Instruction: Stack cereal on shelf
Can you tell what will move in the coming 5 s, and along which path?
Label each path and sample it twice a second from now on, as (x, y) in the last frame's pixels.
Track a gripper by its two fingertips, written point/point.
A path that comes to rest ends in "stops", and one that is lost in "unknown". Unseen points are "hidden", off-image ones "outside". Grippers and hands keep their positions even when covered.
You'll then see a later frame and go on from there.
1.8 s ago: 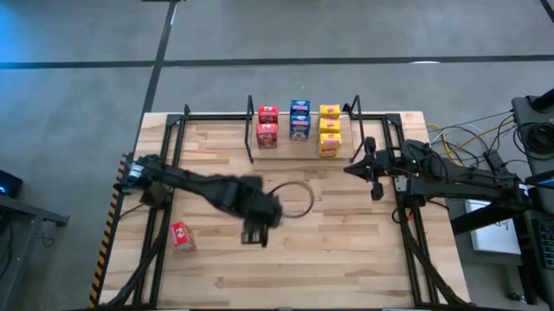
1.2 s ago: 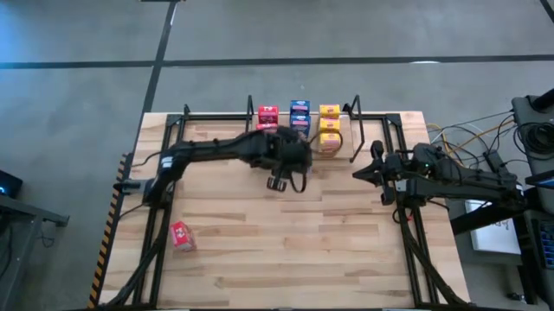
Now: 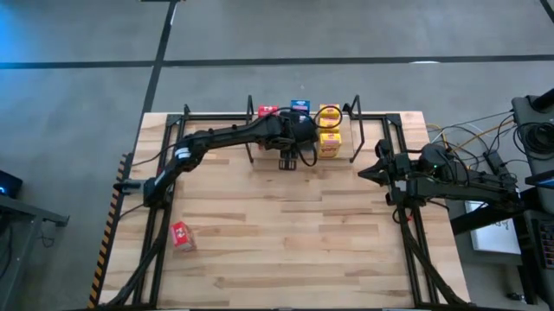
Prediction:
robot's left gripper: (293, 138)/(293, 148) (294, 140)/(294, 149) (294, 137)/(294, 148) (296, 134)/(296, 147) (290, 133)/(291, 146) (288, 149)/(289, 164) (281, 154)/(284, 168) (269, 148)/(273, 163) (255, 146)/(260, 162) stops
robot's right gripper: (350, 176)/(350, 176) (350, 176)/(350, 176) (350, 176)/(350, 176) (350, 177)/(350, 176) (350, 176)/(350, 176) (346, 166)/(346, 166) (335, 159)/(335, 159) (320, 149)/(320, 149) (309, 134)/(309, 134) (309, 138)/(309, 130) (309, 144)/(309, 130)

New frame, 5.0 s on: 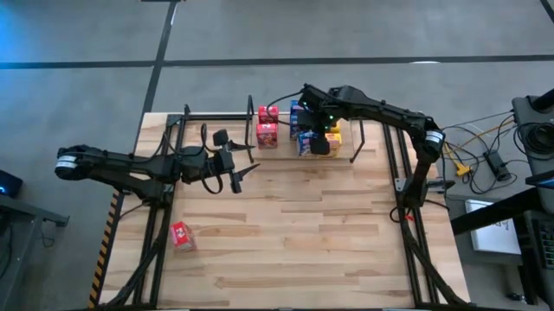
robot's right gripper: (309, 144)/(309, 130) (308, 146)/(308, 133) (305, 143)/(305, 133) (299, 139)/(300, 131) (299, 139)/(301, 131) (297, 143)/(299, 134) (298, 144)/(299, 133) (298, 143)/(298, 131) (297, 141)/(298, 128) (308, 153)/(309, 150) (310, 146)/(310, 146)

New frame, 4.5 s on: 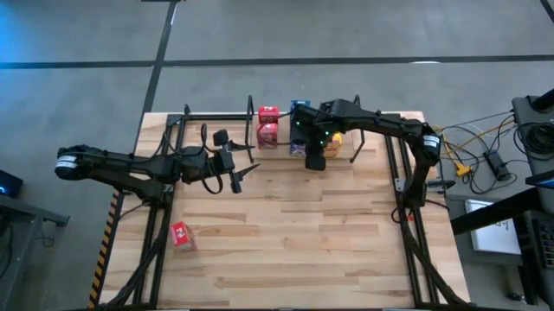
robot's left gripper: (255, 147)/(259, 163) (255, 147)/(259, 163) (255, 147)/(259, 163) (255, 147)/(259, 163) (255, 147)/(259, 163) (255, 147)/(259, 163) (255, 147)/(259, 163) (255, 146)/(260, 161) (243, 147)/(252, 156) (227, 164)/(240, 169) (202, 213)/(217, 213)
robot's right gripper: (308, 153)/(308, 149) (310, 146)/(310, 146) (308, 144)/(308, 144) (303, 150)/(303, 150) (305, 147)/(305, 147) (307, 144)/(307, 144) (305, 152)/(305, 152) (310, 167)/(310, 167) (323, 170)/(323, 170) stops

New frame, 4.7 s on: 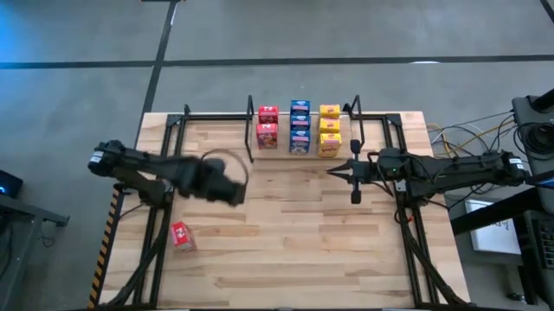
red cereal box: (183, 237) hidden hidden hidden hidden hidden hidden hidden (254, 181) (269, 161) (275, 150)
robot's left gripper: (218, 190)/(232, 193) (193, 224)/(208, 224) (170, 235)/(190, 234) (171, 234)/(190, 234) (170, 238)/(189, 237) (174, 240)/(189, 240) (176, 241)/(189, 241) (212, 216)/(223, 220) (246, 178)/(253, 189) (264, 154)/(269, 166) (274, 141)/(278, 152)

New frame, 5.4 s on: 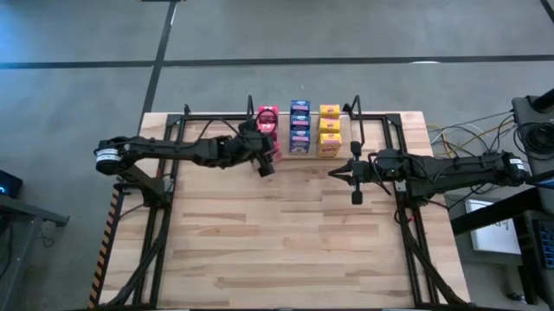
red cereal box: (273, 153) (274, 186) (274, 186) (274, 186) (275, 186) (275, 186) (275, 189) (276, 192) (278, 193) (279, 190) (279, 185)
robot's left gripper: (273, 138)/(277, 149) (275, 143)/(278, 154) (266, 184)/(266, 195) (259, 195)/(259, 202) (261, 196)/(261, 200) (266, 198)/(266, 202) (268, 198)/(269, 202) (272, 201)/(273, 204) (272, 201)/(273, 204) (271, 195)/(273, 197) (269, 188)/(270, 189)
robot's right gripper: (328, 174)/(328, 174) (328, 174)/(328, 174) (327, 174)/(327, 174) (312, 184)/(312, 184) (296, 189)/(296, 189) (287, 192)/(287, 192) (283, 196)/(283, 196) (286, 195)/(286, 195) (288, 196)/(288, 196) (287, 187)/(287, 187) (288, 180)/(288, 180)

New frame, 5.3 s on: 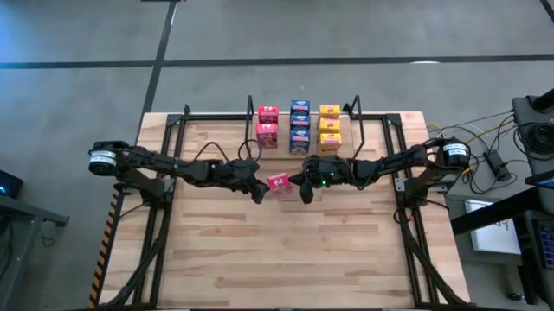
red cereal box: (279, 184) (280, 186) (280, 186) (280, 186) (280, 186) (280, 186) (280, 186) (280, 186) (276, 178) (270, 159) (268, 150)
robot's left gripper: (268, 186)/(270, 188) (264, 181)/(266, 183) (271, 176)/(272, 179) (275, 172)/(277, 182) (276, 170)/(279, 182) (278, 173)/(281, 186) (278, 176)/(280, 189) (278, 177)/(280, 189) (278, 177)/(279, 186) (266, 148)/(269, 157) (267, 142)/(269, 151)
robot's right gripper: (288, 180)/(288, 180) (290, 179)/(290, 179) (296, 176)/(296, 176) (306, 169)/(306, 169) stops

